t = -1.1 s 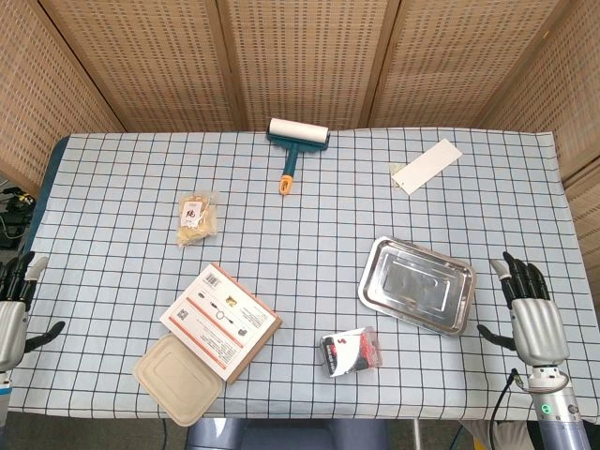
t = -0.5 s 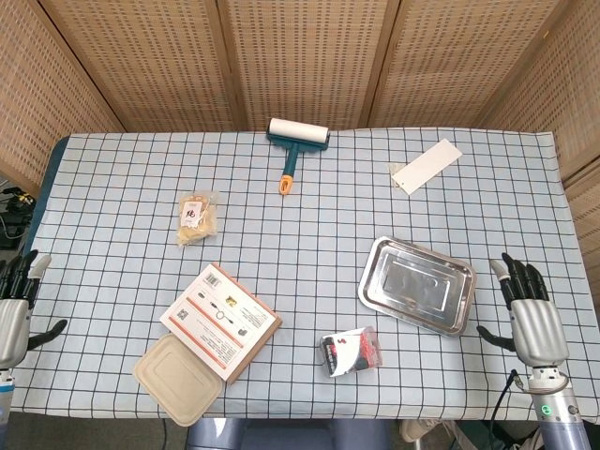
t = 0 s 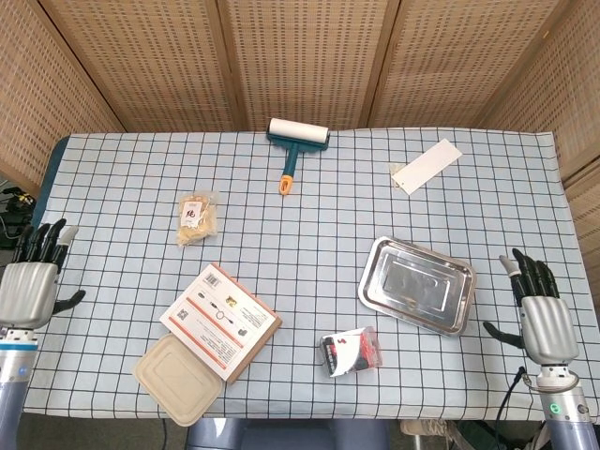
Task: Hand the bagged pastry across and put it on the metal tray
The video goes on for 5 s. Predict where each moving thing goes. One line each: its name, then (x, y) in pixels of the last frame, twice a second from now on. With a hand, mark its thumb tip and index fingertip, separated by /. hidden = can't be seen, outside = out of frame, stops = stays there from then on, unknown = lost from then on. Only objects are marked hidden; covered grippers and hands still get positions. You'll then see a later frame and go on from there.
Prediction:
bagged pastry: (197, 217) (197, 217) (197, 217) (198, 217) (202, 215) (223, 214) (291, 229) (325, 253) stops
left robot hand: (83, 292)/(76, 228) (129, 253)/(129, 191) (165, 241)/(169, 183) (185, 243)/(191, 189) (196, 239)/(204, 190) (214, 233)/(225, 189) (277, 247)/(295, 199) (296, 256)/(318, 200) (217, 250)/(226, 187) (98, 282)/(83, 216) (86, 294)/(65, 227)
right robot hand: (485, 323)/(502, 257) (498, 314)/(522, 248) (506, 310)/(532, 243) (508, 310)/(535, 243) (509, 311)/(535, 244) (508, 311)/(534, 244) (517, 309)/(547, 242) (521, 311)/(552, 243) (512, 312)/(539, 246) (491, 309)/(510, 243) (410, 300)/(410, 236)

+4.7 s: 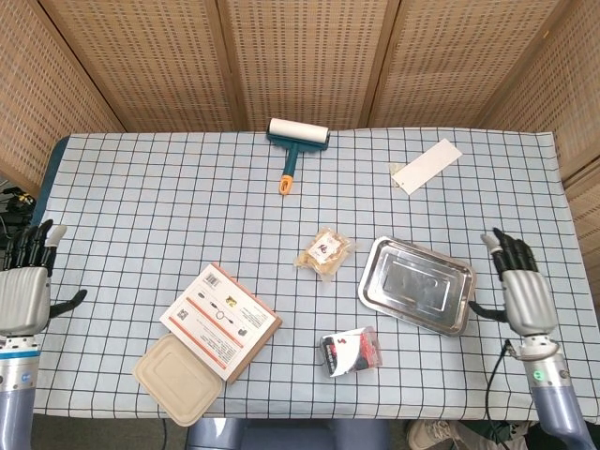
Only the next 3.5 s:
bagged pastry: (325, 253) (325, 253) (325, 253) (324, 259) (337, 252) (377, 259) (413, 278) (418, 281)
right robot hand: (471, 303)/(483, 235) (370, 297)/(362, 236) (331, 290)/(316, 233) (331, 282)/(319, 236) (346, 270)/(336, 229) (387, 277)/(382, 233) (423, 293)/(423, 247) (445, 295)/(448, 237)

